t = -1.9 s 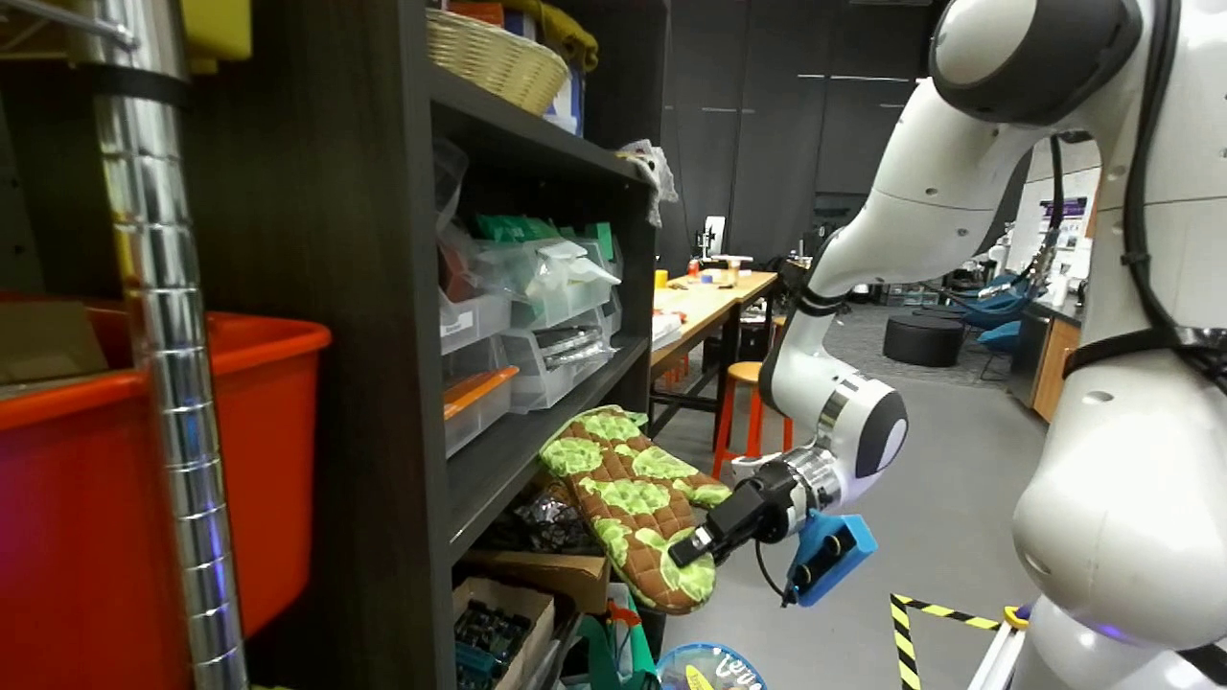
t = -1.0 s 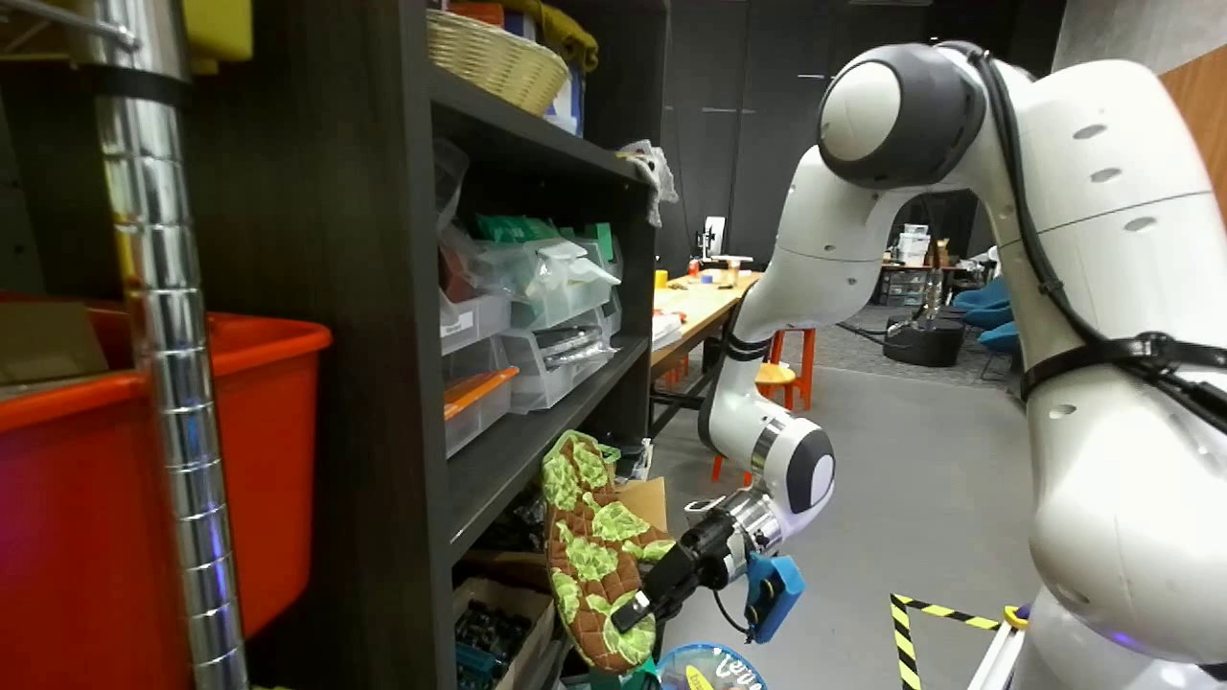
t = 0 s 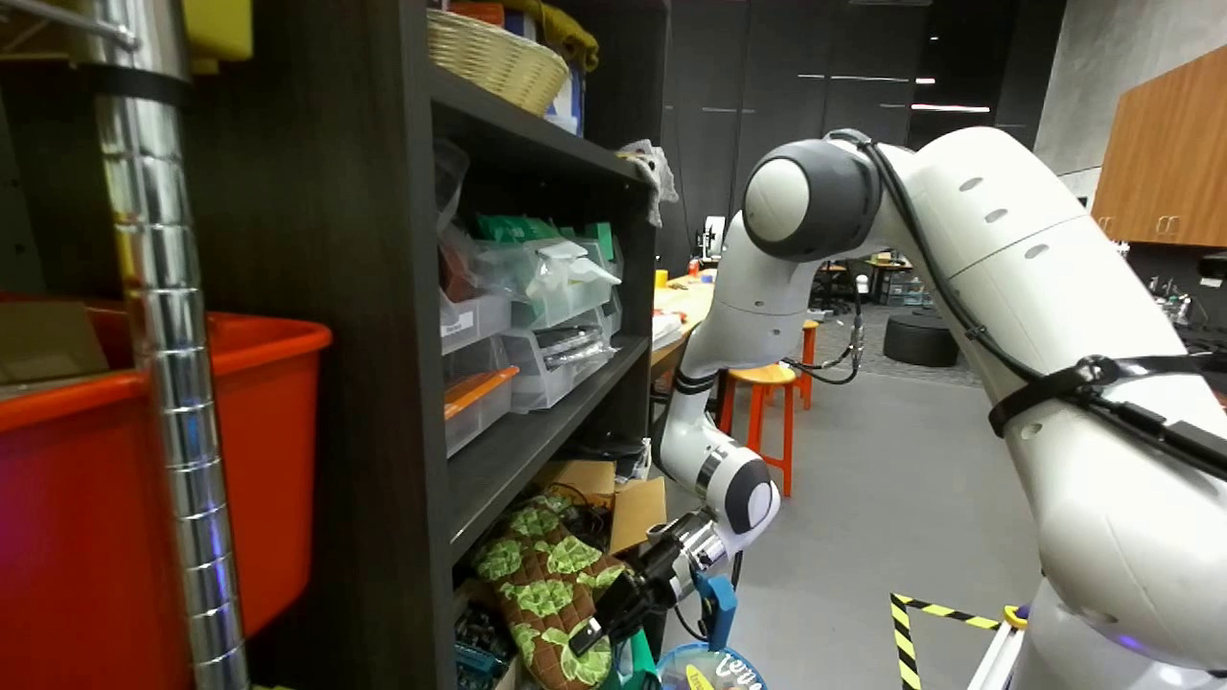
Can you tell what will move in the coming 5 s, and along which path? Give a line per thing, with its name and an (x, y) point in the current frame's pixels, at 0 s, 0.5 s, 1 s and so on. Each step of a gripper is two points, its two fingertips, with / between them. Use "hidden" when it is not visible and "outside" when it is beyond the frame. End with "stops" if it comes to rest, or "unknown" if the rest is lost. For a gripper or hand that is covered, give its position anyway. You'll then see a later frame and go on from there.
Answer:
green and brown oven mitt: (548, 592) (539, 607) (531, 622) (532, 643) (534, 653) (524, 624) (512, 609) (500, 594) (490, 579) (497, 572) (512, 576)
gripper: (571, 656)/(570, 651) (561, 679)/(560, 676) outside outside outside outside (530, 657)/(534, 656) (501, 610)/(505, 608) (489, 600)/(501, 592) (496, 600)/(515, 587) (534, 610)/(549, 596)

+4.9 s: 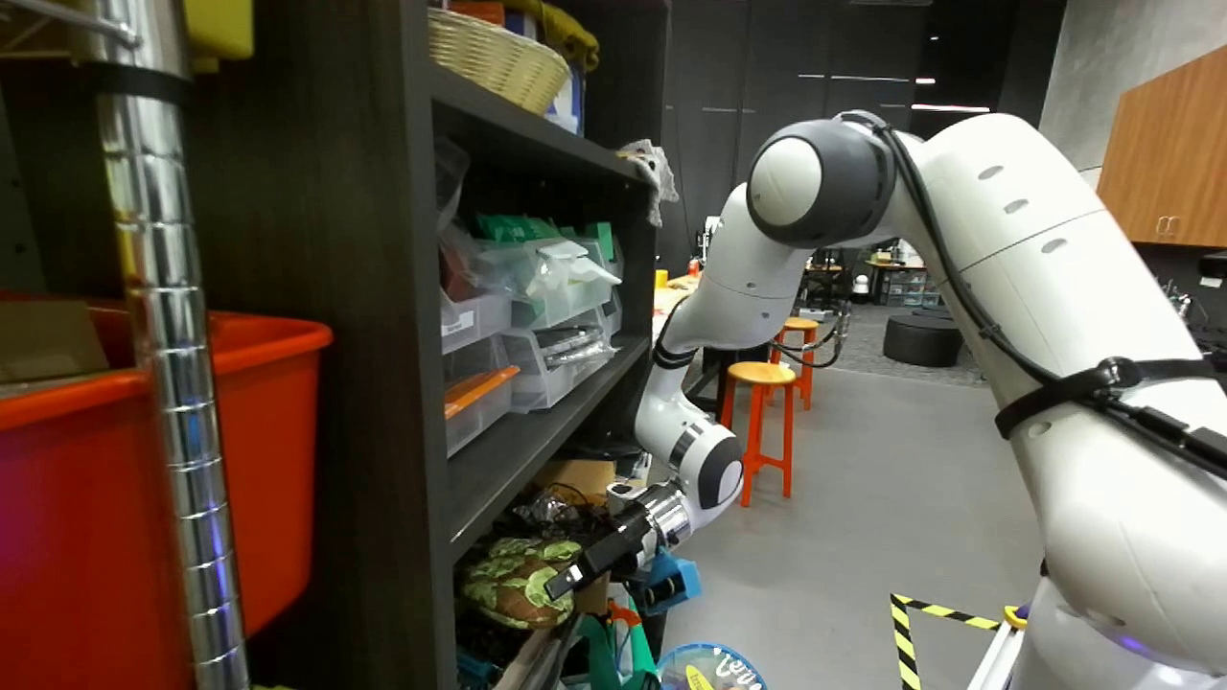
green and brown oven mitt: (510, 577) (524, 573) (539, 570) (539, 572) (540, 572) (549, 567) stops
gripper: (528, 609)/(543, 595) (565, 608)/(578, 593) (574, 594)/(585, 582) (576, 584)/(578, 589) (583, 587)/(582, 604) (594, 582)/(591, 593) (623, 577)/(612, 570) (654, 553)/(642, 536) (678, 511)/(674, 489) (695, 482)/(702, 461) (693, 481)/(697, 469)

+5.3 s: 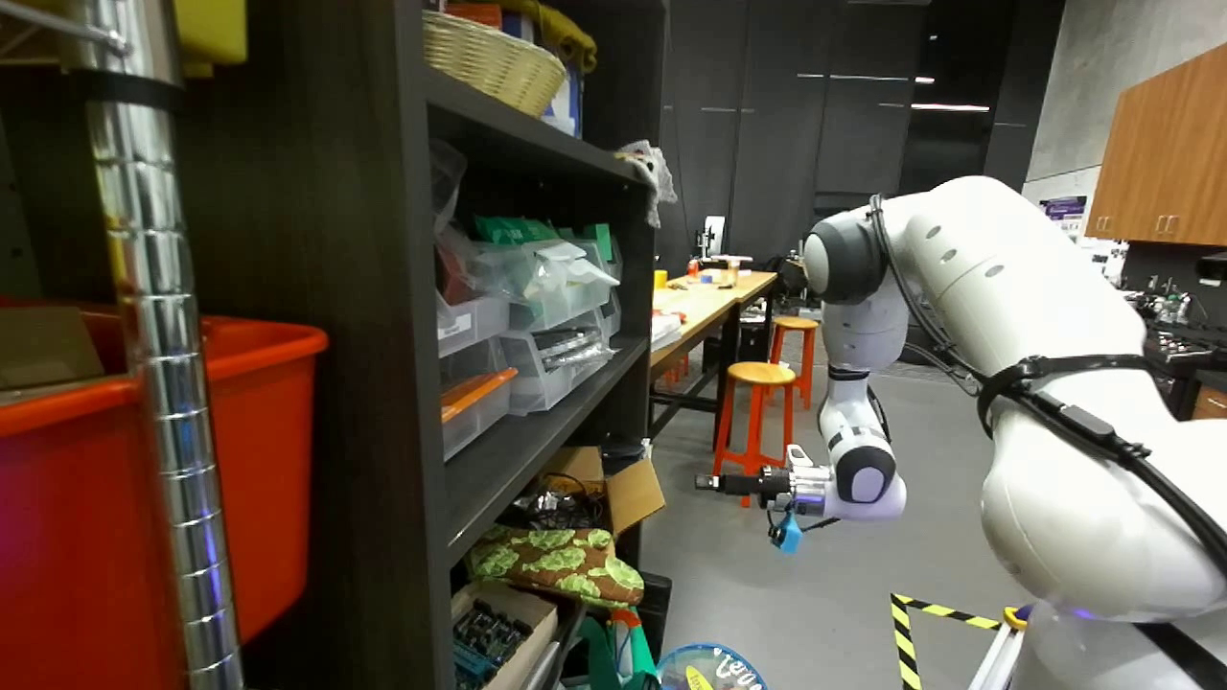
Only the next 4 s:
gripper: (693, 482)/(693, 480) (694, 474)/(685, 485) (690, 431)/(676, 454) (702, 426)/(690, 450) (706, 403)/(699, 431) (724, 394)/(718, 428) (746, 342)/(737, 381) (755, 336)/(744, 375) (751, 349)/(741, 388)

